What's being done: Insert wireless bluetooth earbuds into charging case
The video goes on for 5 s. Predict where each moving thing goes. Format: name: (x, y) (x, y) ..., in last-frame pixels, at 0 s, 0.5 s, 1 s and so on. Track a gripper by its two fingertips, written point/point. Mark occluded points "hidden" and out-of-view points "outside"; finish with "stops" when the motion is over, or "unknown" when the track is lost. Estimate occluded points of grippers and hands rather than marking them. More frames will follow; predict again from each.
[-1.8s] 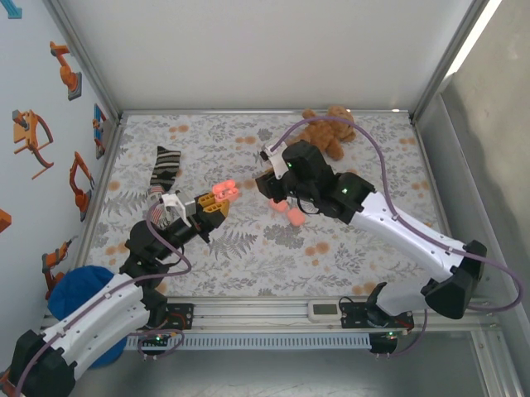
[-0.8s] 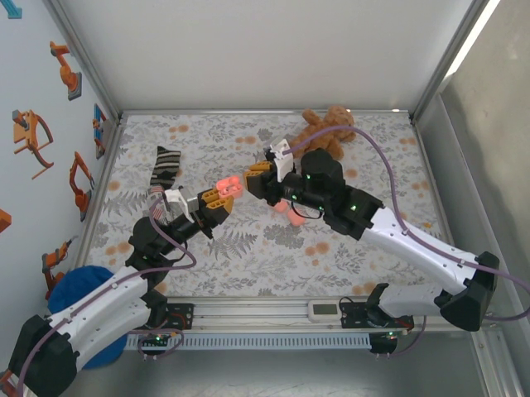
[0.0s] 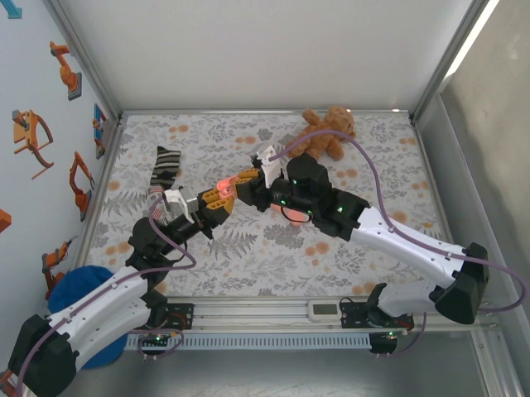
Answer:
robot's right gripper: (232, 181)/(238, 176) (233, 182)/(238, 177) (234, 185)/(240, 180) (232, 187)/(242, 178) (235, 181)/(257, 162) (253, 175)/(279, 155) (263, 179)/(280, 166) (251, 184)/(263, 173) (239, 189)/(247, 178) (233, 189)/(240, 177) (233, 189)/(239, 178)

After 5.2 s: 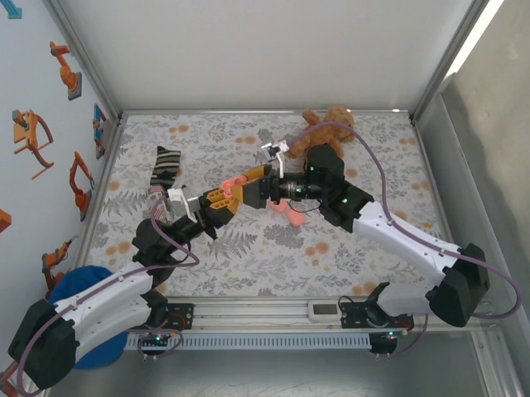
pink earbud charging case: (234, 186) (235, 189) (237, 193) (241, 200) (262, 224) (272, 227) (277, 226) (281, 226) stops
robot's left gripper: (235, 193)/(237, 197) (235, 193)/(238, 198) (236, 194)/(238, 198) (238, 201)/(241, 205) (260, 225)/(262, 228) (276, 231)/(279, 231) (277, 229)/(280, 228) (274, 226)/(280, 224) (264, 226)/(274, 223) (254, 205)/(271, 205) (210, 194)/(237, 195)
robot's right gripper: (233, 189)/(239, 178) (235, 189)/(241, 178) (238, 190)/(246, 178) (255, 188)/(268, 173) (269, 185)/(289, 174) (285, 183)/(306, 175) (292, 186)/(314, 179) (293, 187)/(316, 180) (295, 186)/(319, 179) (312, 177)/(340, 173) (347, 177)/(380, 177)

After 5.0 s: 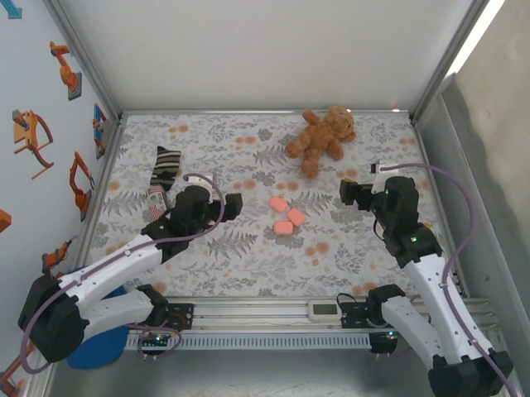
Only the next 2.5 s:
robot's left gripper: (209, 194)/(236, 195) (159, 194)/(191, 191) (139, 203)/(170, 195) (133, 205)/(163, 197) (146, 194)/(174, 190) (147, 187)/(174, 183)
robot's right gripper: (347, 177)/(380, 177) (366, 191)/(398, 196) (364, 197)/(394, 202) (358, 192)/(386, 196) (355, 186)/(383, 189) (359, 182)/(387, 185)

